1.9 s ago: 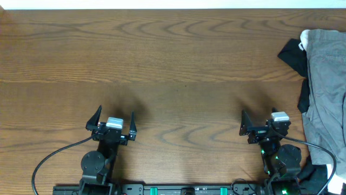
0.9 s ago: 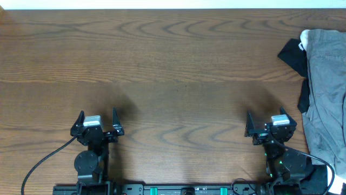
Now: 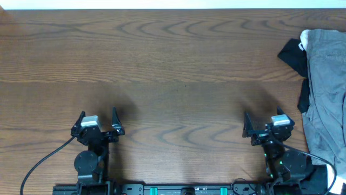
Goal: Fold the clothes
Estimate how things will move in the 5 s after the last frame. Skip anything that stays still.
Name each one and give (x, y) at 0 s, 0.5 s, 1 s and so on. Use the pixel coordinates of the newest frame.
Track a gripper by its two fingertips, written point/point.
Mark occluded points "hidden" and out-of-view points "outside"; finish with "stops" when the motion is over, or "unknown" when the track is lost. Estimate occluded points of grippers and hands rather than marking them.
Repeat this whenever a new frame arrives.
robot's left gripper: (86, 113)/(115, 109) (110, 109)/(134, 113) (92, 93)/(123, 94) (82, 71)/(115, 70) (89, 79)/(119, 78) (92, 84)/(121, 82) (92, 84)/(115, 83) (35, 78)/(68, 72) (58, 89)/(92, 85) (72, 83)/(103, 80) (73, 83)/(104, 80)
robot's right gripper: (245, 112)/(274, 107) (235, 116)/(258, 110) (239, 90)/(264, 87) (234, 67)/(260, 69) (296, 48)/(322, 60) (309, 54)/(323, 63) (312, 40)/(312, 40) (233, 16)/(233, 16) (291, 39)/(311, 48) (304, 65)/(306, 66) (304, 56)/(318, 66)

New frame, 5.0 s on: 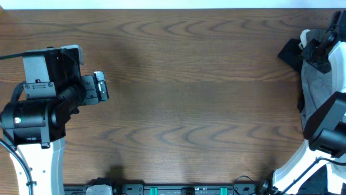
grey shorts: (325, 97) (325, 97) (325, 97) (325, 97) (325, 97) (325, 97) (319, 91) (286, 56) (226, 51) (271, 44) (267, 36)
robot's left gripper: (73, 83)/(104, 80) (74, 83)/(105, 80) (74, 84)/(105, 81) (74, 83)/(105, 80) (74, 83)/(105, 80) (74, 84)/(105, 80) (74, 84)/(105, 81) (72, 83)/(104, 79) (42, 80)/(84, 74) stops
robot's right gripper: (304, 56)/(318, 66) (307, 74)/(307, 74) (329, 45)/(334, 49) (295, 67)/(311, 75) (302, 70)/(317, 78) (307, 82)/(309, 83) (322, 67)/(322, 67) outside (245, 2)/(245, 2) outside (168, 44)/(178, 39)

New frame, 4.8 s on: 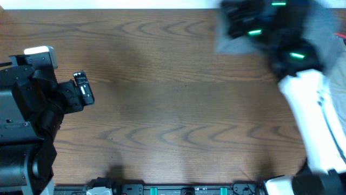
grey shorts: (278, 30) (243, 48) (208, 66) (189, 76) (188, 76) (191, 69) (196, 54) (214, 49) (189, 73) (144, 99) (144, 99)
robot's left gripper: (42, 79)/(83, 73) (47, 84)/(87, 78) (61, 79)/(97, 74) (62, 79)/(98, 74) (62, 78)/(98, 74) (62, 79)/(98, 75) (62, 81)/(99, 77) (62, 80)/(98, 76) (59, 80)/(97, 76) stops
robot's right gripper: (213, 9)/(213, 9) (191, 44)/(210, 38) (202, 66)/(217, 64) (199, 66)/(201, 65) outside (206, 55)/(224, 54) (194, 48)/(194, 48) outside (160, 84)/(161, 82) (184, 51)/(200, 43) (163, 82)/(175, 81)

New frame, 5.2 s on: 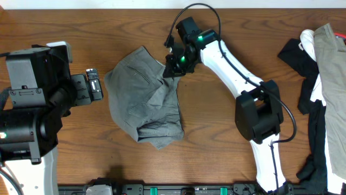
grey shorts: (144, 99) (144, 99) (144, 99) (144, 99) (149, 94) (283, 29) (238, 48) (173, 59) (176, 45) (170, 40) (167, 39)
robot's left gripper: (58, 81)/(96, 76) (58, 81)/(96, 76) (58, 80)/(96, 76) (58, 81)/(96, 76) (58, 81)/(96, 76) (58, 78)/(96, 74) (57, 78)/(95, 74) (59, 82)/(97, 78) (103, 79)/(132, 78) (144, 71)/(171, 79) (162, 76)/(189, 86)
robot's right gripper: (165, 74)/(165, 74) outside (167, 68)/(185, 73) (163, 78)/(171, 82) (186, 64)/(186, 64) outside outside (168, 1)/(168, 1) outside outside outside

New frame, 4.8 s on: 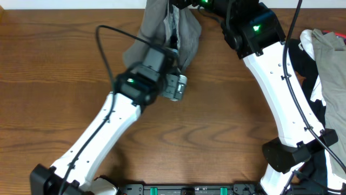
grey shorts: (167, 40) (167, 38) (167, 37) (167, 37) (167, 37) (167, 37) (167, 39) (161, 90) (167, 97) (176, 89) (185, 82)
robot's left gripper: (156, 75)/(183, 83) (164, 81)/(186, 88) (160, 81)/(188, 90) (166, 86)/(195, 92) (170, 90)/(197, 93) (171, 85)/(189, 86) (174, 89)/(175, 89) (124, 78)/(125, 78) (98, 67)/(100, 67) (110, 24)/(111, 24) (95, 37)/(96, 37)
robot's right gripper: outside outside outside outside outside outside outside outside outside outside (303, 5)/(303, 5)

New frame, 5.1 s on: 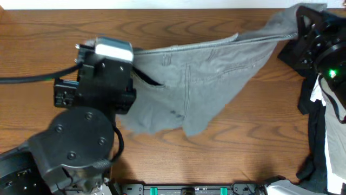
grey shorts: (187, 80) (188, 84) (190, 89) (192, 93) (181, 84) (188, 75) (183, 101) (181, 88) (181, 82) stops
robot's left gripper: (98, 43)/(100, 43) (100, 48)/(101, 49) (114, 36)/(115, 36) (118, 64)/(120, 64) (120, 51)/(121, 51) (109, 45)/(110, 46) (106, 61)/(107, 61) (126, 17)/(132, 19) (79, 30)/(98, 31) (71, 45)/(92, 44) (73, 45)/(93, 44)
robot's right gripper: (299, 11)/(300, 11) (267, 9)/(267, 9) (252, 9)/(252, 9) (262, 48)/(262, 48) (246, 19)/(246, 19) (274, 22)/(274, 22) (289, 47)/(289, 47) (225, 4)/(235, 5) (229, 36)/(253, 38) (232, 72)/(252, 73) (239, 88)/(251, 89)

